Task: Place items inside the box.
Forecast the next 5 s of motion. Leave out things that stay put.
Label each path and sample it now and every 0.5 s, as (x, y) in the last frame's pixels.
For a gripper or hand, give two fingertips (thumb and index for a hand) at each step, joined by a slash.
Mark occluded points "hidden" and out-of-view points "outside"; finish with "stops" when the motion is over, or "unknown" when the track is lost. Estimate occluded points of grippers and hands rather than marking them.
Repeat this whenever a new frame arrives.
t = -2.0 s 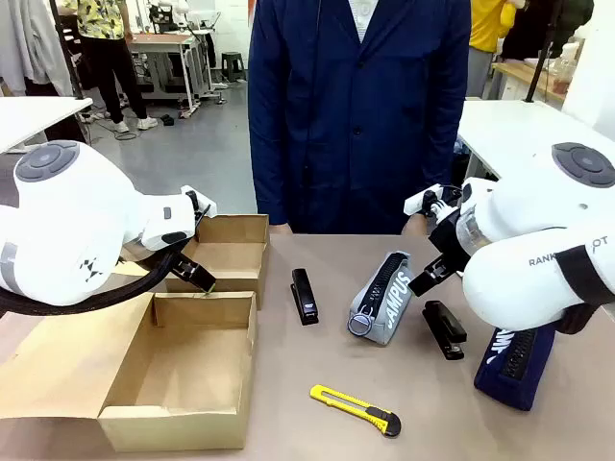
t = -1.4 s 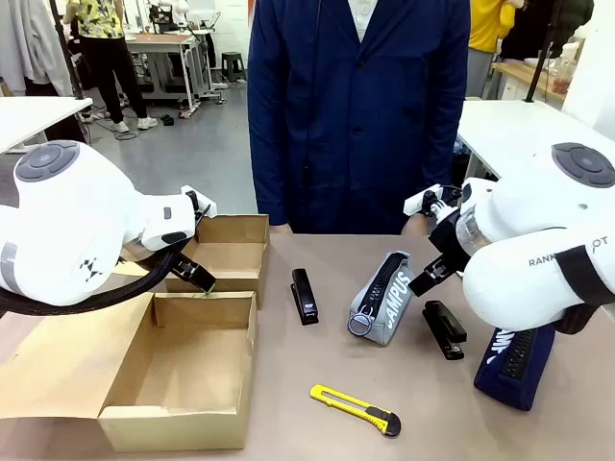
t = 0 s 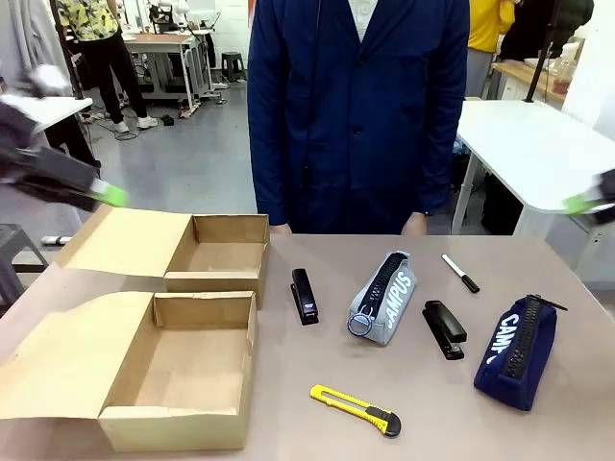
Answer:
black stapler: (445, 329) (445, 329) (445, 329) (445, 329) (445, 329) (441, 314) (400, 284) (334, 251) (268, 217) (221, 250) (212, 260)
hand on the left: (291, 242)/(283, 255) (290, 242)/(282, 255) (287, 242)/(279, 255) (287, 242)/(279, 255) (283, 237)/(275, 251) (282, 233)/(274, 249) (280, 228)/(269, 244) (274, 220)/(259, 236) (268, 212)/(249, 228) (233, 253)/(209, 261) (285, 197)/(278, 203)
hand on the right: (403, 239)/(409, 254) (403, 239)/(409, 254) (402, 239)/(408, 254) (411, 232)/(415, 249) (424, 292)/(448, 313) (430, 322)/(456, 336) (414, 287)/(427, 297) (386, 242)/(392, 257) (358, 198)/(356, 217) (389, 225)/(393, 238) (388, 235)/(396, 249)
robot's left gripper: (111, 202)/(90, 208) outside outside outside stops
robot's right gripper: (606, 222)/(580, 205) outside outside outside outside outside outside outside/(609, 242) (595, 253)/(568, 239) (585, 255)/(555, 245) (587, 306)/(527, 298)

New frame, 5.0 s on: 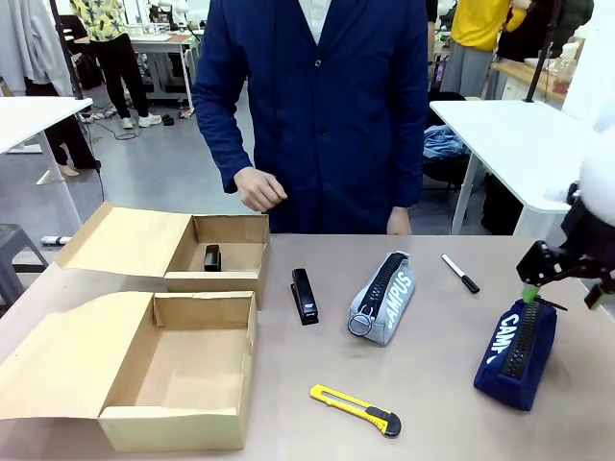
navy CAMPUS pencil case: (517, 352) (517, 352) (517, 352) (517, 352) (522, 356) (545, 350) (571, 326) (543, 321) (552, 322) (473, 331) (325, 346)
yellow utility knife: (357, 410) (357, 410) (357, 410) (357, 410) (357, 410) (357, 410) (357, 410) (349, 381) (285, 258) (249, 221) (238, 254)
hand on the left: (285, 197)/(278, 203) (256, 235)/(247, 247) (251, 242)/(242, 255) (259, 242)/(250, 255) (288, 217)/(279, 226) (354, 291)/(340, 308) (385, 383)/(384, 414) (370, 382)/(378, 414) (303, 263)/(298, 282) (260, 217)/(246, 230) (241, 234)/(222, 246)
hand on the right: (388, 235)/(396, 249) (387, 235)/(395, 249) (391, 235)/(399, 249) (392, 236)/(398, 250) (403, 240)/(408, 253) (410, 236)/(416, 249) (405, 232)/(411, 240) (402, 232)/(409, 239) (403, 238)/(410, 249) outside outside
robot's right gripper: (587, 306)/(527, 298) (589, 307)/(527, 295) (567, 338)/(509, 322) (535, 336)/(527, 333) (540, 340)/(522, 334) (537, 336)/(532, 335) (595, 299)/(590, 298) (515, 296)/(511, 292) (540, 296)/(536, 293) (523, 304)/(519, 301) (331, 306)/(327, 301)

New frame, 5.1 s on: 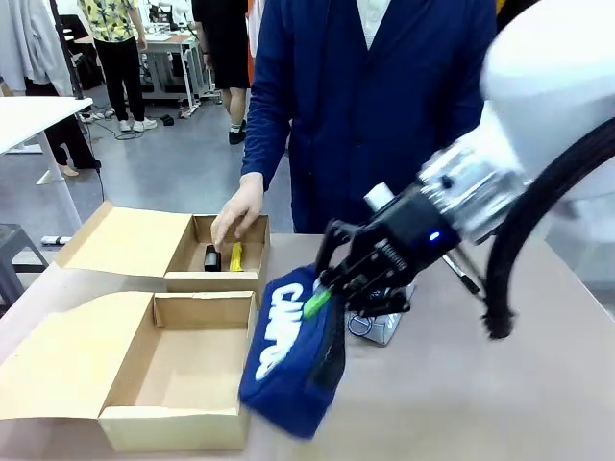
navy CAMPUS pencil case: (295, 350) (300, 391) (188, 389) (166, 357) (164, 351) (176, 359) stops
white marker with black cap: (461, 274) (461, 274) (461, 274) (461, 274) (461, 274) (461, 274) (461, 274) (461, 274) (422, 234) (383, 194) (307, 199)
hand on the left: (237, 237)/(217, 249) (317, 202)/(309, 206) outside outside outside outside outside outside outside (367, 181)/(378, 199) (305, 199)/(315, 212)
hand on the right: outside outside (397, 240)/(405, 254) (391, 238)/(399, 252) (397, 240)/(405, 254) outside (425, 237)/(437, 243) (445, 280)/(467, 297) (413, 236)/(431, 257) (382, 192)/(395, 218) (375, 193)/(383, 214)
robot's right gripper: (313, 325)/(309, 321) (313, 351)/(308, 348) (205, 348)/(198, 346) (177, 322)/(172, 321) (175, 321)/(170, 319) (184, 347)/(179, 346) (203, 351)/(158, 338) (197, 351)/(156, 339) (200, 351)/(143, 338) (224, 374)/(150, 373) (392, 423)/(306, 428)

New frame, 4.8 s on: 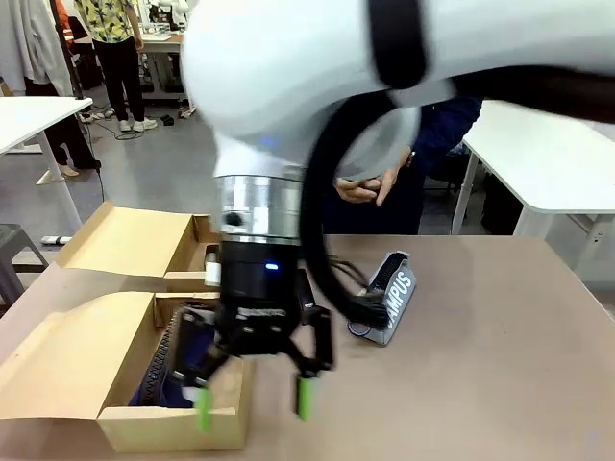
white marker with black cap: (361, 181) (226, 226) (200, 255) (197, 259) stops
gray CAMPUS pencil case: (382, 299) (382, 299) (382, 299) (382, 299) (382, 299) (382, 299) (382, 299) (382, 299) (382, 299) (386, 276) (374, 211)
hand on the left: (359, 182)/(376, 196) (223, 225)/(223, 236) (222, 233)/(195, 243) (293, 195)/(287, 203) (283, 214)/(279, 224) (258, 242)/(248, 255) (263, 244)/(254, 257) (274, 248)/(265, 262) (293, 240)/(284, 255) (304, 233)/(295, 242) (325, 185)/(315, 199)
hand on the right: (366, 178)/(379, 205) (389, 216)/(389, 229) (412, 233)/(417, 246) (404, 236)/(411, 250) (397, 236)/(405, 251) (395, 237)/(403, 251) (398, 234)/(405, 246) (387, 228)/(393, 235) (364, 255)/(373, 268) (381, 238)/(387, 257) (366, 178)/(374, 204)
robot's right gripper: (304, 415)/(213, 425) (504, 413)/(440, 385) outside outside outside outside (612, 299)/(600, 234) (514, 280)/(477, 237) (492, 276)/(450, 242) outside outside/(589, 188)

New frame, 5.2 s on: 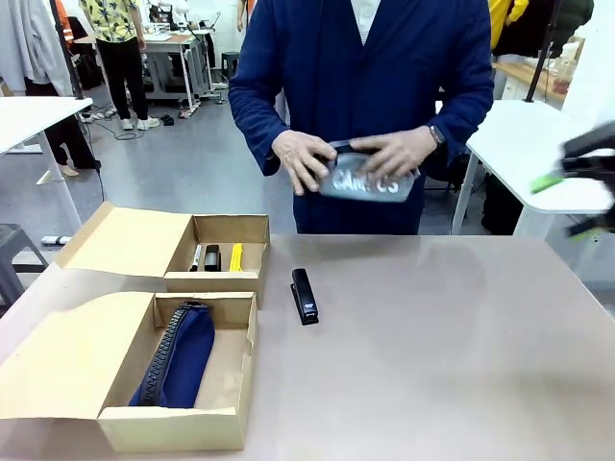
gray CAMPUS pencil case: (365, 174) (293, 201) (237, 226) (242, 246) stops
black stapler with white label: (305, 297) (305, 297) (305, 297) (305, 297) (305, 297) (305, 297) (305, 297) (305, 297) (305, 296) (314, 296) (351, 314)
hand on the left: (335, 155)/(326, 175) (280, 177)/(263, 180) (239, 201)/(215, 190) (250, 229)/(229, 217) (253, 235)/(235, 237) (259, 239)/(237, 252) (264, 228)/(245, 239) (265, 220)/(255, 227) (257, 242)/(247, 255) stops
hand on the right: (352, 143)/(361, 172) (375, 188)/(379, 206) (397, 225)/(398, 234) (414, 232)/(421, 244) outside outside outside outside outside outside outside
robot's right gripper: (565, 235)/(528, 191) (434, 252)/(389, 237) (544, 217)/(508, 181) (418, 236)/(377, 216) (339, 272)/(295, 271) (320, 290)/(278, 288) (322, 296)/(282, 297) (307, 299)/(296, 300) (305, 301)/(300, 301) (312, 295)/(298, 296) (356, 329)/(335, 327)

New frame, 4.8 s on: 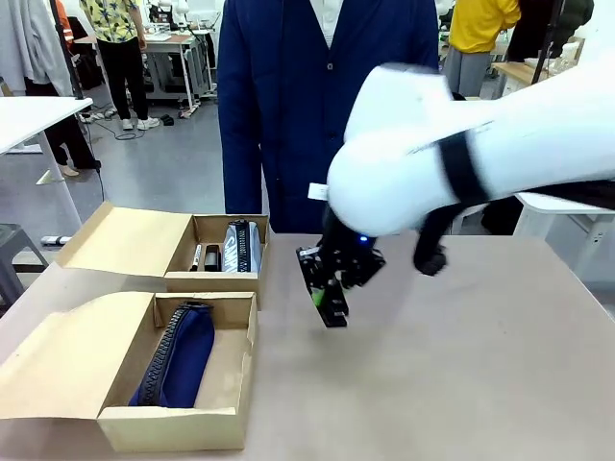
black stapler with white label: (328, 299) (385, 336) (327, 327) (300, 322) (458, 270) (531, 259) (520, 262) (475, 262) (430, 262) (300, 280) (229, 319)
cardboard box with hinged lid: (178, 251) (178, 251) (178, 251) (183, 249) (207, 246) (217, 254) stops
hand on the left: (257, 242)/(247, 255) (263, 242)/(254, 255) (191, 208)/(194, 217) (178, 186)/(172, 206) (230, 183)/(215, 191) (265, 205)/(254, 207) (271, 217)/(261, 225) (270, 228)/(260, 238) (269, 238)/(260, 251) outside outside
hand on the right: outside (379, 216)/(383, 226) (193, 228)/(180, 244) (141, 237)/(133, 269) (210, 233)/(208, 252) (249, 246)/(253, 263) (261, 265)/(268, 272) (315, 249)/(322, 255) (370, 233)/(376, 238) (393, 229)/(400, 239) outside
robot's right gripper: (335, 304)/(318, 303) (387, 336)/(367, 330) (329, 326)/(310, 322) (291, 314)/(272, 311) (468, 263)/(454, 251) (527, 270)/(513, 256) (521, 272)/(507, 259) (435, 279)/(418, 271) (421, 268)/(404, 260) (313, 275)/(295, 269) (228, 325)/(208, 323)

